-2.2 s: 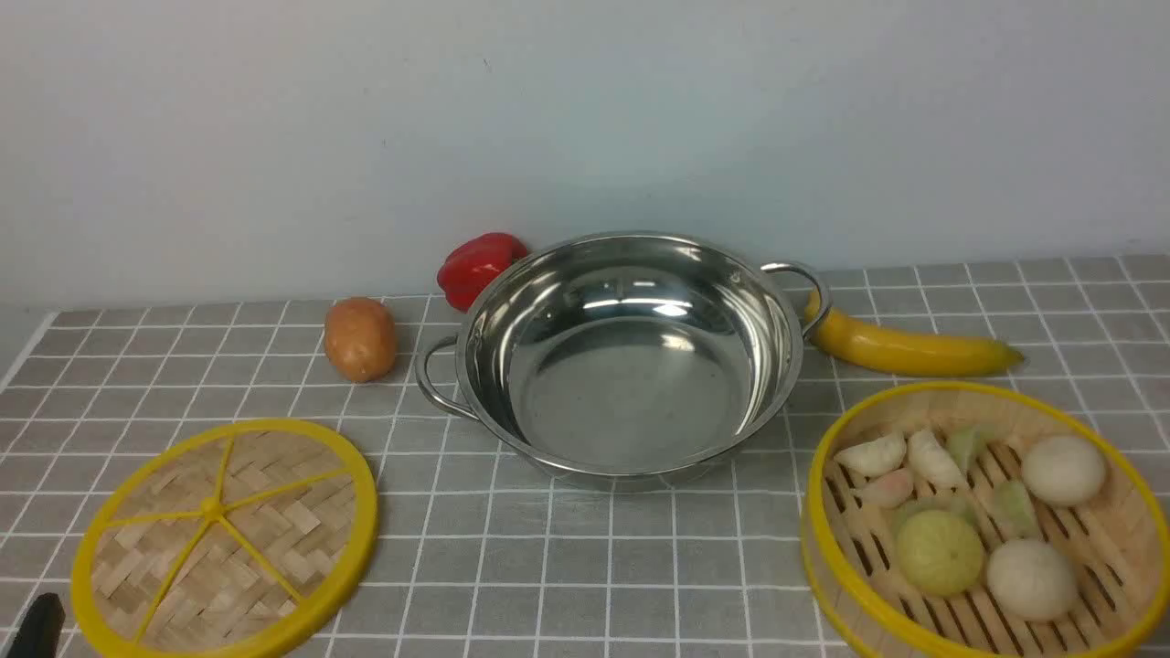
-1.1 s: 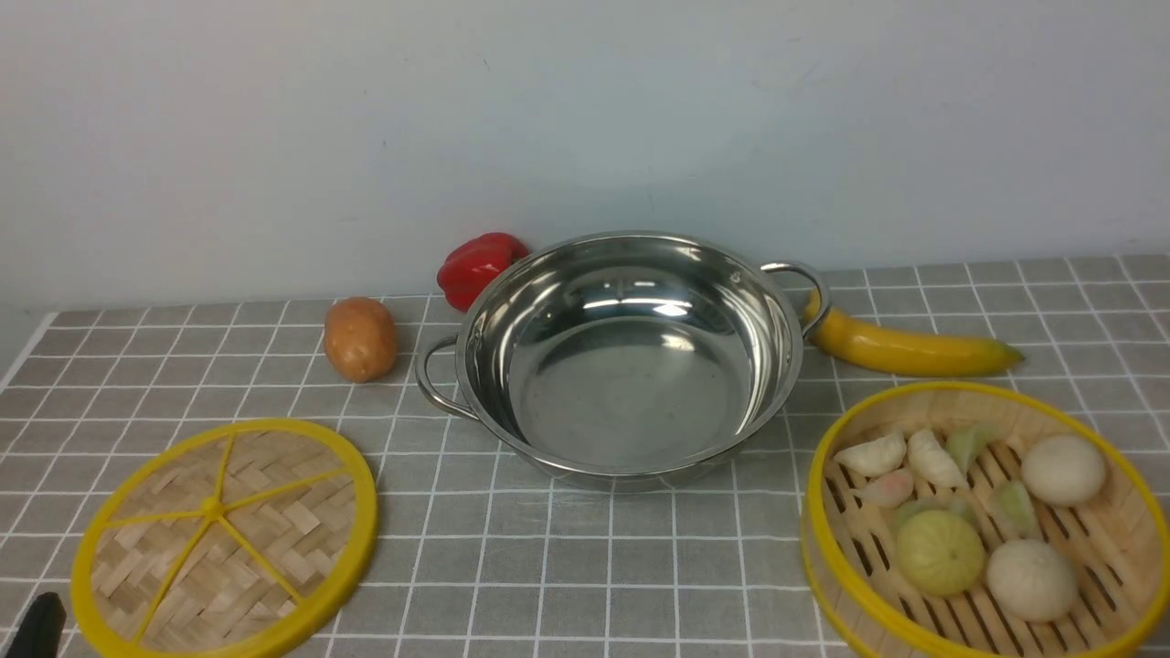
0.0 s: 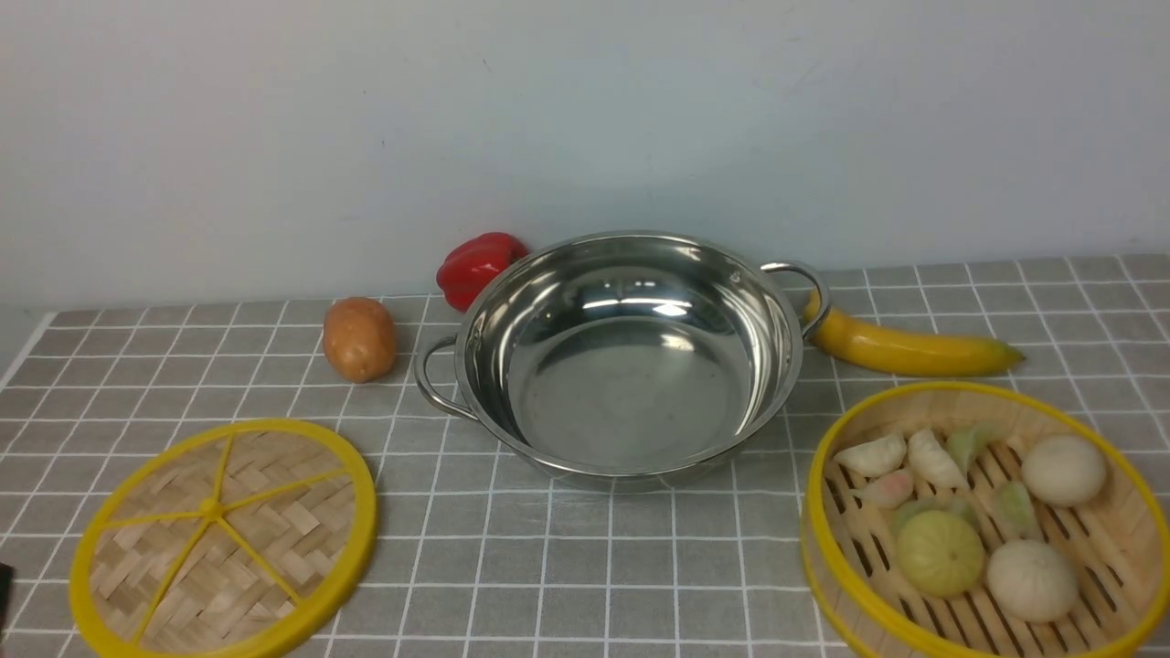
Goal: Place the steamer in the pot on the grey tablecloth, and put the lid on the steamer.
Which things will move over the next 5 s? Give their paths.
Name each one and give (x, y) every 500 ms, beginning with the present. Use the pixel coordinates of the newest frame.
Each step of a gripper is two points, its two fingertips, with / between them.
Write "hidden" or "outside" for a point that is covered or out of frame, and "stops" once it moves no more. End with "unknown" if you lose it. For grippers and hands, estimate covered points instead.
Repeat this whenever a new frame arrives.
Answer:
bamboo steamer with buns and dumplings: (987, 528) (987, 528) (987, 528) (972, 525) (949, 521) (944, 505) (921, 426) (898, 347) (699, 312) (622, 344) (623, 347)
robot's left gripper: outside/(2, 574) outside/(33, 469) (150, 520)/(195, 524) (171, 512)/(214, 515) (171, 512)/(214, 515) (171, 512)/(214, 515) (171, 510)/(214, 513) (170, 509)/(213, 513) (169, 509)/(212, 513) (169, 507)/(212, 511) (171, 496)/(213, 501)
robot's right gripper: outside outside outside outside (1141, 512)/outside (1113, 507)/(1157, 515) (1131, 570)/(1144, 571) (1049, 315)/(1062, 315) (730, 241)/(740, 240) (733, 313)/(743, 312) (741, 319)/(750, 317)

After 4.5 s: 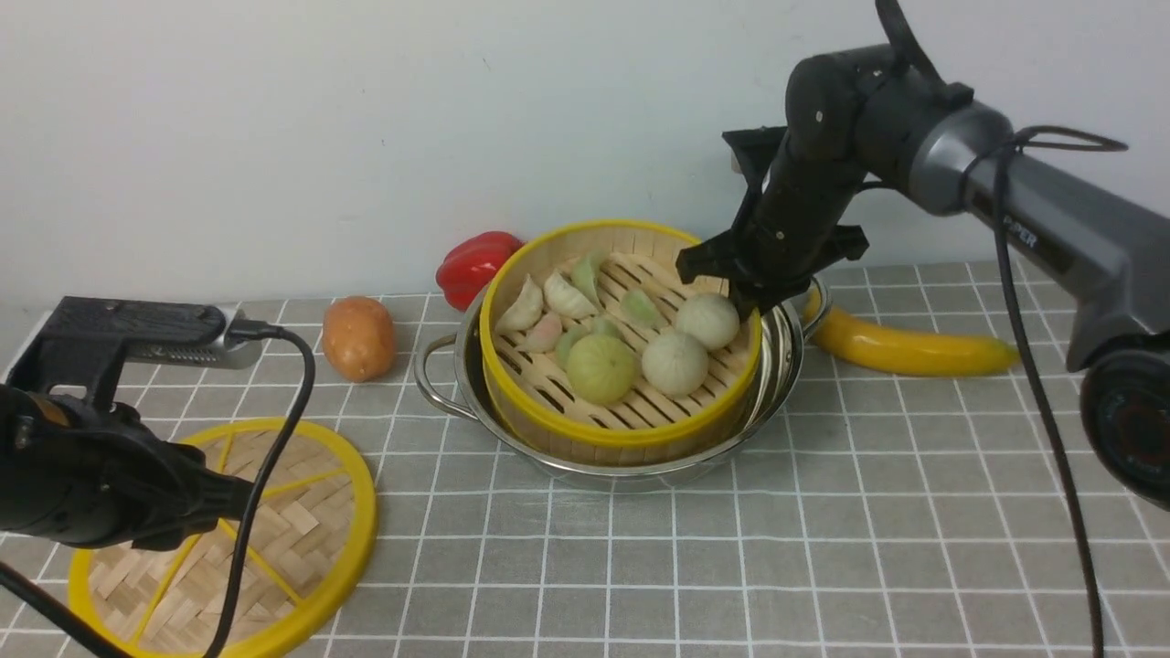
woven bamboo lid with yellow rim: (223, 537) (223, 537) (223, 537) (223, 537) (224, 537) (229, 537) (180, 521) (360, 419) (587, 308) (611, 310) (616, 312)
robot's left gripper: (169, 507)/(212, 511) (171, 496)/(213, 501) (184, 493)/(225, 499) (172, 480)/(212, 485) (202, 494)/(240, 498) (220, 493)/(239, 495) (181, 493)/(202, 495) (241, 275)/(263, 279) (579, 247)/(596, 256) (613, 257)/(628, 267) (616, 273)/(631, 283)
robot's right gripper: (733, 313)/(743, 312) (741, 319)/(750, 317) (707, 309)/(758, 304) (701, 128)/(768, 123) outside outside outside outside outside outside outside

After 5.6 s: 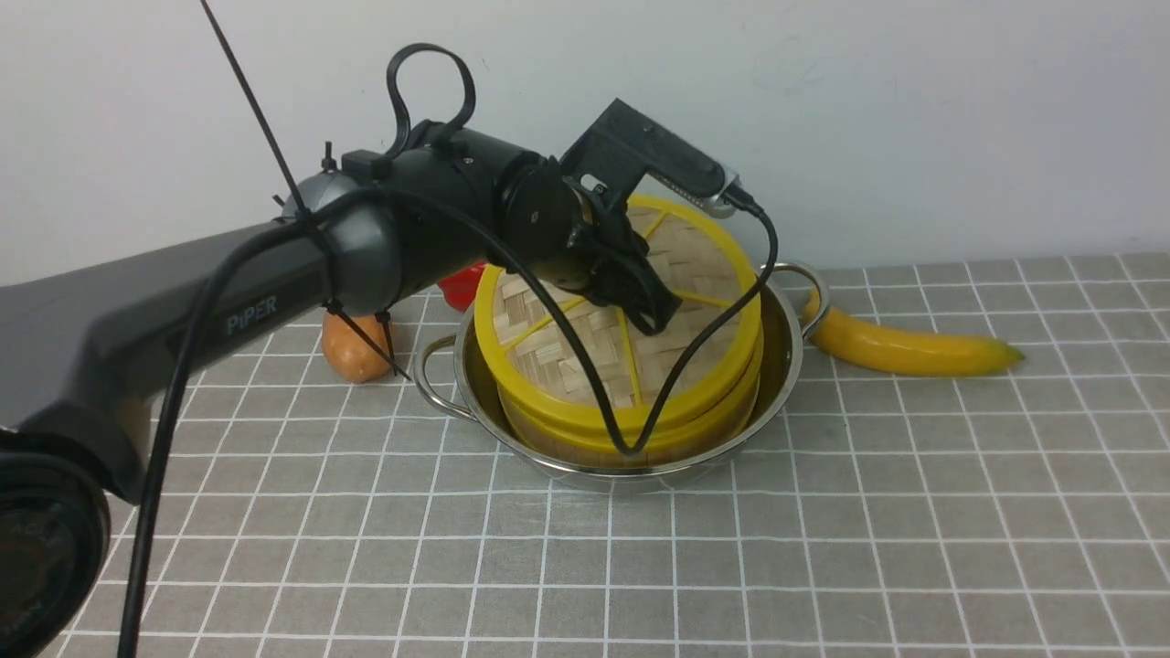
robot's left gripper: (621, 263)/(635, 274) (645, 290)/(658, 302) (632, 281)/(645, 293) (633, 281)/(646, 292) (628, 275)/(642, 286) (627, 275)/(640, 287) (620, 272)/(645, 294) (434, 59)/(485, 94) (280, 390)/(280, 390) (215, 451)/(218, 453) (179, 444)/(187, 448)

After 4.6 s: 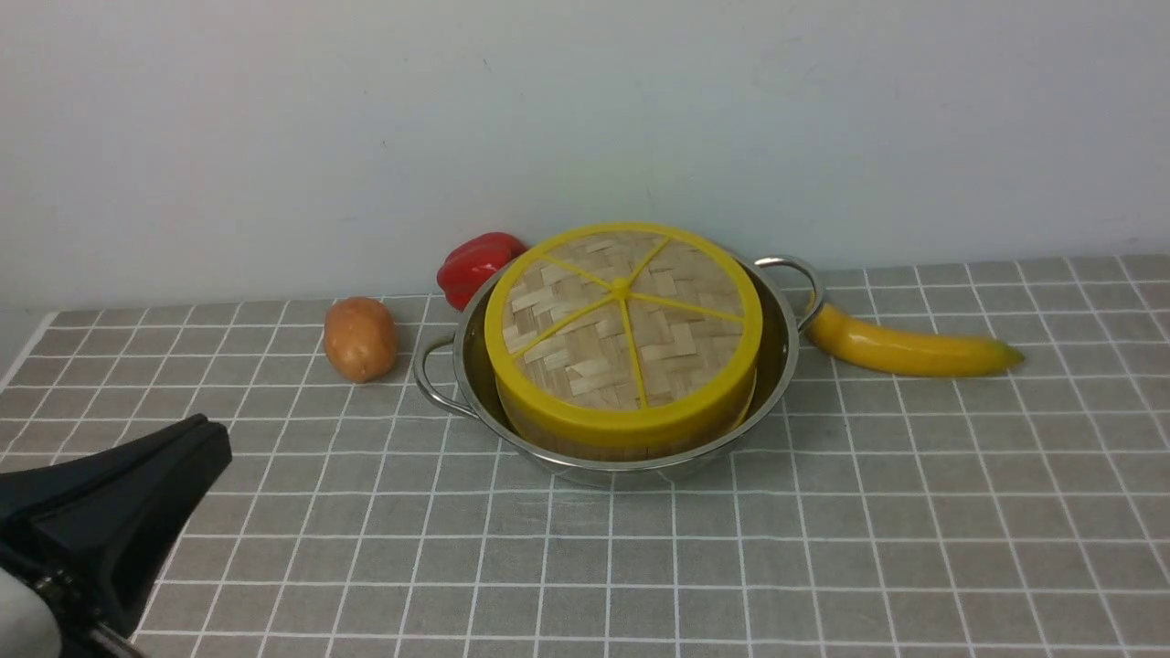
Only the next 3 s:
robot's left gripper: (214, 444)/(217, 446) (122, 467)/(130, 471) outside stops

